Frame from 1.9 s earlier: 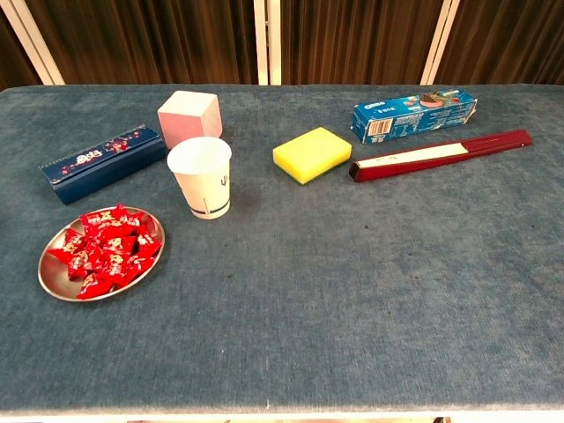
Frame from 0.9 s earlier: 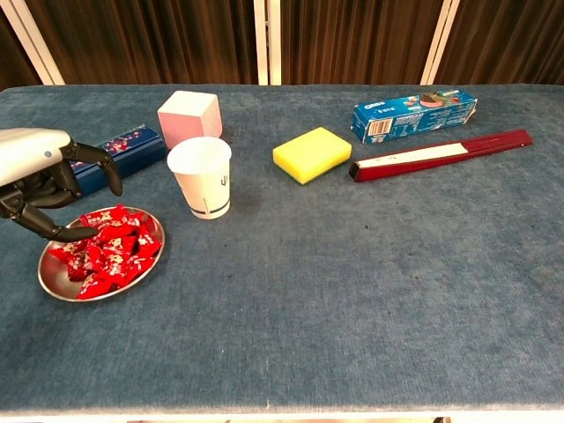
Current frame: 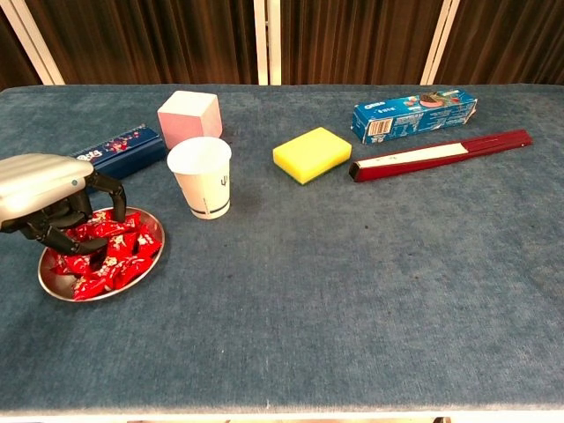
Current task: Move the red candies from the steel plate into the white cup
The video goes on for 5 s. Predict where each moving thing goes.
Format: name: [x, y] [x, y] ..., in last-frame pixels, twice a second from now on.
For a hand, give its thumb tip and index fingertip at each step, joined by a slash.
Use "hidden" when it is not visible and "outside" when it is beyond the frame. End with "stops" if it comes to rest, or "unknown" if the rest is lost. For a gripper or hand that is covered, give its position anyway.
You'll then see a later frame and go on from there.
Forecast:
red wrapped candy: [115, 227] [105, 204] [175, 113] hidden hidden hidden hidden hidden hidden hidden hidden
red wrapped candy: [93, 221] [92, 225] [89, 223] [89, 223] [89, 223] [91, 223] [97, 222] [127, 174] hidden hidden hidden
left robot hand: [106, 241]/[119, 219] [105, 211]/[114, 198] [177, 121]/[185, 106] [195, 160]/[210, 123] [91, 158]/[104, 118] [85, 213]/[98, 178] [87, 234]/[96, 210] [113, 183]/[114, 169] [173, 128]/[171, 120] [130, 109]/[138, 104] [101, 194]/[115, 169]

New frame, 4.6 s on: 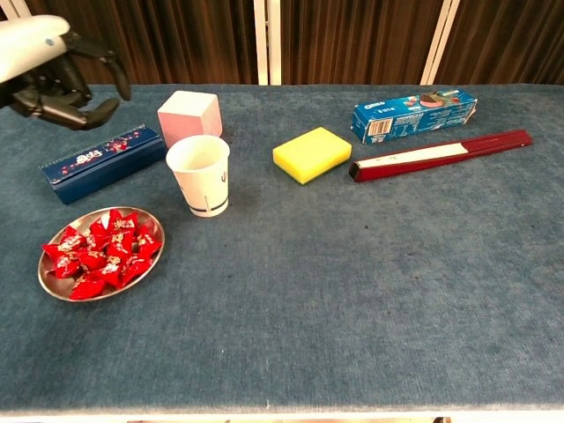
red wrapped candy: [121, 242] [121, 242] [123, 240] [125, 238] [139, 183] [176, 123] [199, 145] hidden hidden hidden hidden
left robot hand: [116, 102]/[127, 98] [97, 218]/[111, 187] [105, 245]/[118, 215] [117, 246]/[124, 224] [133, 178]/[134, 167] [172, 118]/[172, 108] [170, 133]/[177, 116] [108, 165]/[126, 139] [121, 228]/[140, 204] [128, 250]/[148, 226] [126, 241]/[142, 224]

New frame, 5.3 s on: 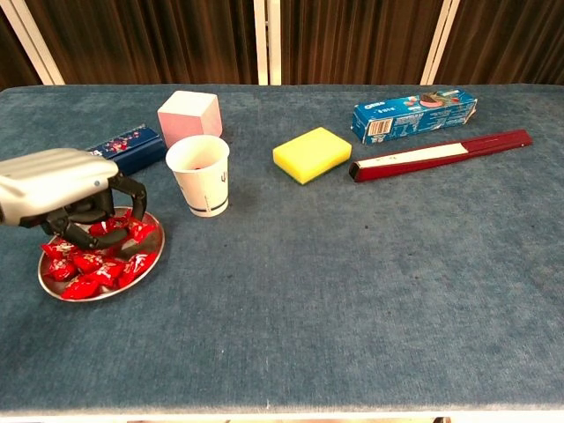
red wrapped candy: [139, 229] [162, 119] [192, 146] [194, 165] stops
red wrapped candy: [121, 223] [124, 225] [124, 225] [124, 225] [125, 225] [124, 223] [121, 219] [142, 144] [193, 130] [183, 162] [183, 162]
left robot hand: [125, 232]/[137, 219] [150, 126]/[159, 112] [175, 136]/[190, 109] [125, 165]/[142, 131] [106, 215]/[119, 183] [114, 236]/[123, 209] [114, 232]/[118, 212] [138, 155]/[137, 137] [189, 140]/[188, 123] [135, 138]/[147, 111] [66, 214]/[83, 186]

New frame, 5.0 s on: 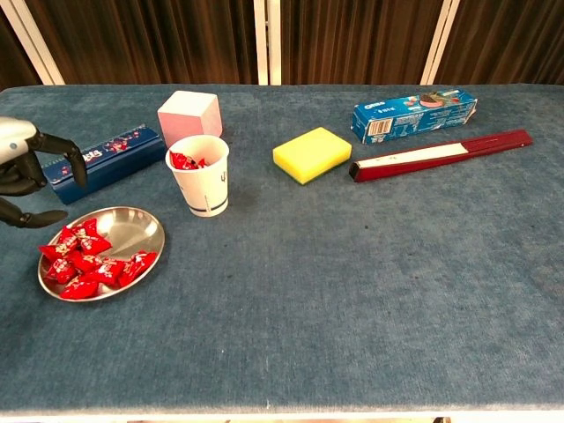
red wrapped candy: [91, 238] [91, 237] [90, 234] [113, 191] [172, 133] [203, 142] [206, 155] stops
red wrapped candy: [60, 244] [61, 244] [61, 244] [60, 247] [62, 249] [62, 249] [62, 249] [62, 249] [65, 247] [69, 245] [72, 237]
left robot hand: [66, 214]/[83, 186] [81, 245]/[100, 218] [86, 246]/[102, 225] [116, 199]/[125, 185] [172, 138]/[180, 124] [163, 152]/[175, 135] [79, 184]/[98, 157] [53, 245]/[76, 213] [51, 262]/[74, 228] [53, 263]/[80, 230] [67, 245]/[80, 226]

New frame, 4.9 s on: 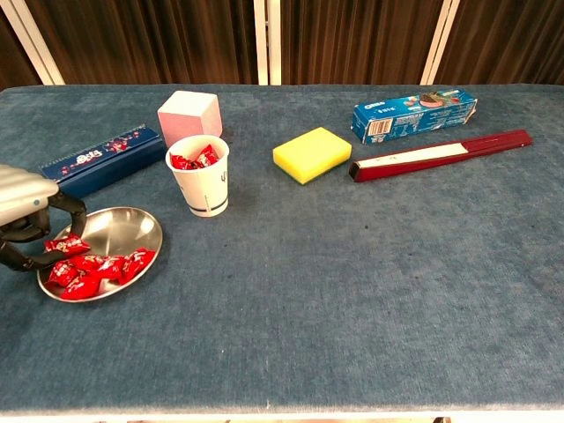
red wrapped candy: [68, 246] [98, 180] [188, 138] [197, 145] [196, 150] stops
red wrapped candy: [86, 263] [87, 263] [87, 263] [87, 263] [87, 263] [88, 263] [90, 260] [98, 241] [116, 183] [170, 124] [199, 146]
red wrapped candy: [137, 263] [138, 265] [138, 265] [138, 265] [138, 265] [138, 265] [139, 265] [140, 259] [144, 239] [145, 232] [145, 232]
red wrapped candy: [109, 268] [110, 269] [110, 269] [110, 269] [110, 269] [110, 269] [111, 267] [114, 264] [122, 257] stops
red wrapped candy: [82, 287] [82, 287] [82, 287] [82, 287] [82, 287] [82, 287] [82, 287] [87, 287] [98, 284] stops
left robot hand: [63, 254]/[76, 235] [92, 189]/[105, 169] [182, 145]/[191, 128] [144, 135]/[167, 95] [96, 192]/[125, 149] [78, 263]/[108, 226] [84, 268]/[102, 241] [95, 250]/[103, 232] [110, 189]/[116, 172] [164, 132]/[169, 115] [163, 151]/[183, 125]

